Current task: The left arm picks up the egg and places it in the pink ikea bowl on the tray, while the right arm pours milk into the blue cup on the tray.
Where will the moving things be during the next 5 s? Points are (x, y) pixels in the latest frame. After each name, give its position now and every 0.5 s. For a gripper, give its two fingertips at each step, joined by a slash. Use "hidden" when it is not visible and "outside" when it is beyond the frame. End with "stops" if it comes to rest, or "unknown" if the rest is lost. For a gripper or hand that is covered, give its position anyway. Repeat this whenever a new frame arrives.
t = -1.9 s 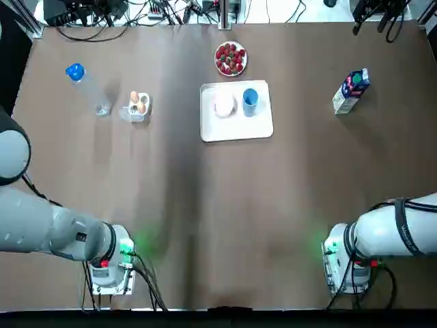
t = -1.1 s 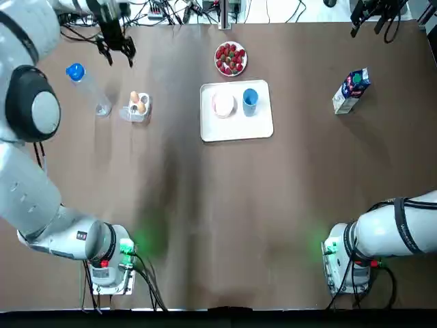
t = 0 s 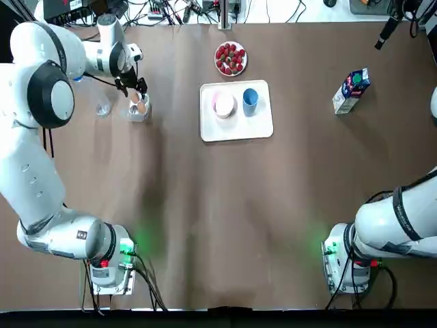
brown egg: (135, 97) (135, 97) (135, 98) (134, 97) (133, 97) (131, 90) (130, 75) (168, 71) (202, 88) (217, 99) (221, 100)
left gripper: (127, 96)/(143, 98) (129, 98)/(143, 99) (130, 98)/(141, 99) (129, 98)/(140, 99) (128, 98)/(138, 98) (126, 91)/(137, 91) (126, 77)/(135, 76) (163, 73)/(174, 71) (197, 90)/(208, 87) (212, 101)/(223, 98) (214, 103)/(226, 99)
right gripper: (378, 49)/(384, 40) (389, 53)/(391, 38) (389, 72)/(385, 57) (382, 82)/(377, 63) (374, 92)/(369, 69) (368, 99)/(362, 74) (363, 105)/(357, 79) (360, 106)/(355, 81) (358, 107)/(352, 83) (354, 106)/(350, 86) (350, 103)/(346, 83)

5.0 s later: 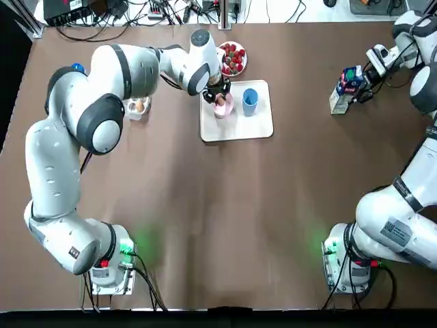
blue and white milk carton: (345, 90) (339, 70) (325, 61) (307, 65) (296, 76) (286, 86) (281, 92) (291, 84) (301, 76) (312, 72) (325, 73)
left gripper: (214, 103)/(226, 99) (208, 92)/(227, 84) (164, 55)/(185, 51) (117, 37)/(141, 41) (105, 32)/(129, 35) (93, 28)/(118, 30) (83, 24)/(109, 25) (78, 23)/(104, 24) (74, 22)/(100, 22) stops
right gripper: (350, 103)/(346, 83) (345, 83)/(341, 64) (334, 73)/(330, 55) (316, 76)/(315, 57) (305, 86)/(304, 67) (294, 95)/(293, 77) (288, 100)/(288, 82) (299, 92)/(298, 73) (309, 84)/(308, 65) (320, 79)/(319, 61) (331, 83)/(329, 64)

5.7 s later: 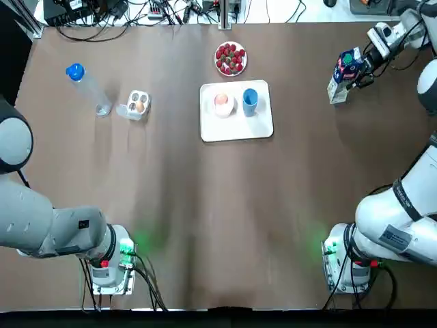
blue and white milk carton: (344, 76) (343, 81) (343, 85) (342, 90) stops
right gripper: (348, 88)/(344, 69) (347, 93)/(343, 73) (346, 97)/(342, 78) (345, 101)/(341, 82) (345, 103)/(341, 83) (347, 105)/(342, 82) (354, 105)/(348, 78) (362, 94)/(355, 69) (366, 72)/(357, 54) (359, 53)/(354, 40) (347, 35)/(349, 26)

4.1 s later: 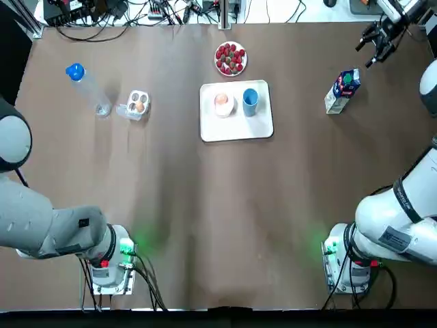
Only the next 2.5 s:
right gripper: (367, 66)/(357, 50) (356, 48)/(352, 36) (344, 30)/(348, 22) (339, 21)/(346, 12) (344, 17)/(358, 12) (350, 20)/(374, 22)

